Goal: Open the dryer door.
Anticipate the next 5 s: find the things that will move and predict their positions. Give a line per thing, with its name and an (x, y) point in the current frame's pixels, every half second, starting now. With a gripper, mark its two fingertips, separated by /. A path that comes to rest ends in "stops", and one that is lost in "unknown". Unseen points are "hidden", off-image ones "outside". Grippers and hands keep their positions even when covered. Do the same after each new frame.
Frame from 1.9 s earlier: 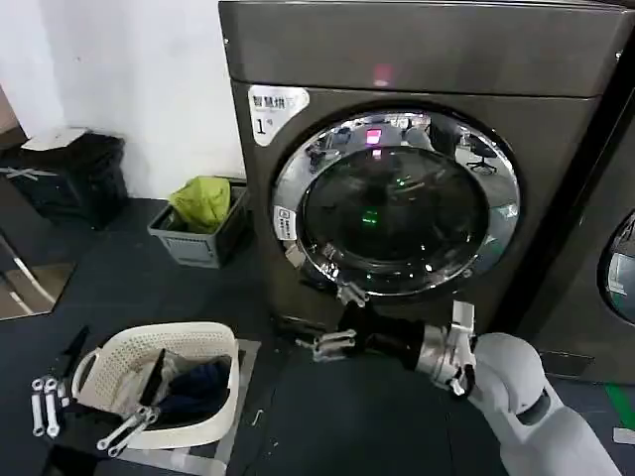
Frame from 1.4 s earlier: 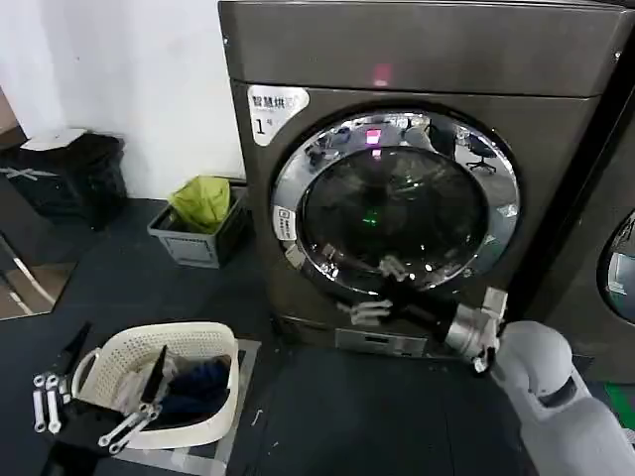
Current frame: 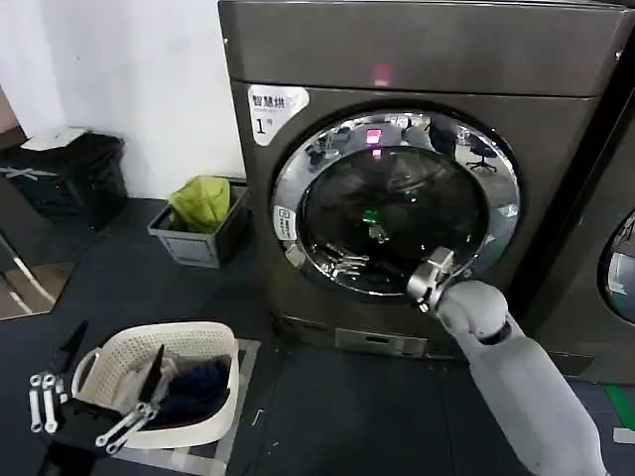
round glass dryer door: (396, 204) (396, 204) (396, 204) (396, 204) (396, 204) (395, 207) (393, 215) (394, 229) (397, 243) (404, 255) (410, 264)
left gripper: (85, 320)/(163, 344) (87, 320)/(164, 344) (89, 319)/(165, 343) (90, 318)/(166, 343) (90, 320)/(166, 344) (92, 320)/(166, 343) (97, 314)/(168, 337) (108, 293)/(173, 314) (124, 249)/(182, 269) (160, 210)/(209, 232) (234, 207)/(271, 241)
right gripper: (344, 217)/(313, 247) (332, 215)/(302, 245) (319, 213)/(292, 243) (307, 211)/(282, 241) (295, 209)/(274, 240) (291, 216)/(271, 249) (297, 232)/(275, 269) (305, 252)/(287, 294) (316, 275)/(302, 326) (340, 296)/(335, 356) (376, 300)/(380, 359)

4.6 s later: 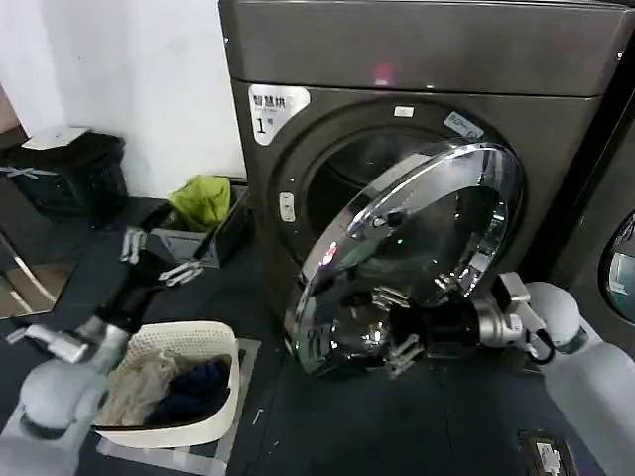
round glass dryer door: (405, 257) (411, 266) (412, 268) (437, 286) (482, 310) (544, 318) (593, 318) (610, 312) (616, 309) stops
left gripper: (170, 204)/(216, 227) (250, 207)/(285, 244) (303, 213)/(337, 254) (358, 222)/(395, 264) (414, 243)/(450, 293) (475, 260)/(510, 311) (524, 268)/(561, 319) (546, 265)/(582, 317) (568, 277)/(605, 332) (473, 273)/(513, 326) (337, 292)/(371, 328)
right gripper: (346, 299)/(344, 361) (383, 300)/(389, 358) (492, 308)/(480, 361) outside outside outside outside outside outside outside outside

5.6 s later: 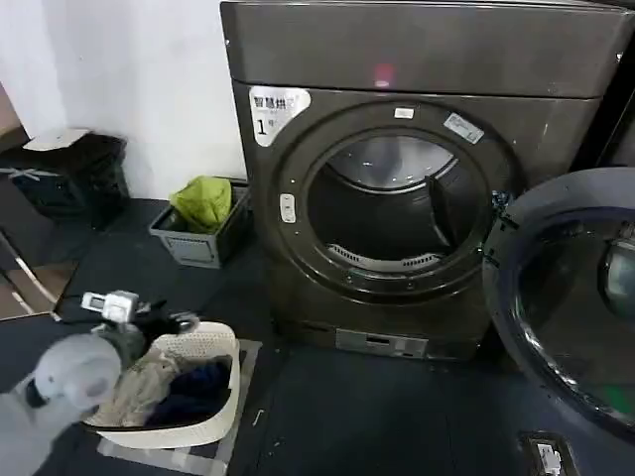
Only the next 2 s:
left gripper: (171, 322)/(195, 335) (149, 371)/(175, 358) (147, 373)/(175, 363) (153, 370)/(170, 363) (157, 369)/(167, 363)

